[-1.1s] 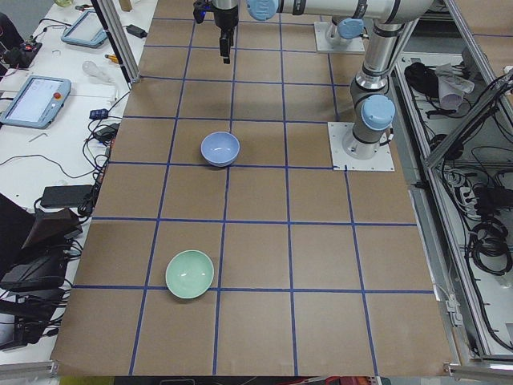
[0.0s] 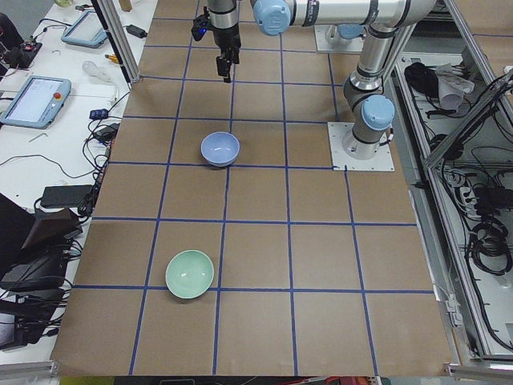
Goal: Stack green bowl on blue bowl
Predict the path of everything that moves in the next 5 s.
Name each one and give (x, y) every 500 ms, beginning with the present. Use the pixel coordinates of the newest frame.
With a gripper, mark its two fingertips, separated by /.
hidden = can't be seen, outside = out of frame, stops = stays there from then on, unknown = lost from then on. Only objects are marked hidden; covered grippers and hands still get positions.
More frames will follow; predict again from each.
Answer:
green bowl: (189, 274) (189, 274) (189, 274) (189, 274) (189, 274) (189, 274) (190, 275) (190, 277) (191, 259) (192, 229) (203, 179)
black two-finger gripper: (227, 83)/(236, 64) (221, 145)/(241, 130) (214, 205)/(245, 195) (206, 251)/(237, 245) (201, 277)/(231, 275) (200, 281)/(226, 281) (202, 283)/(222, 283) (208, 284)/(217, 284) (212, 264)/(216, 264) (214, 233)/(219, 232) (224, 182)/(228, 181)

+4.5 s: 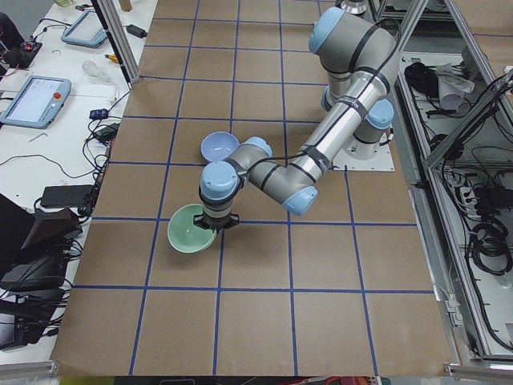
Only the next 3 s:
green bowl: (192, 229) (203, 179) (213, 135) (216, 142) (219, 147) stops
black two-finger gripper: (214, 233)/(219, 232) (224, 182)/(228, 181) (232, 137)/(237, 135) (233, 141)/(238, 139) (232, 141)/(240, 138) (228, 120)/(244, 111) (225, 104)/(247, 91)

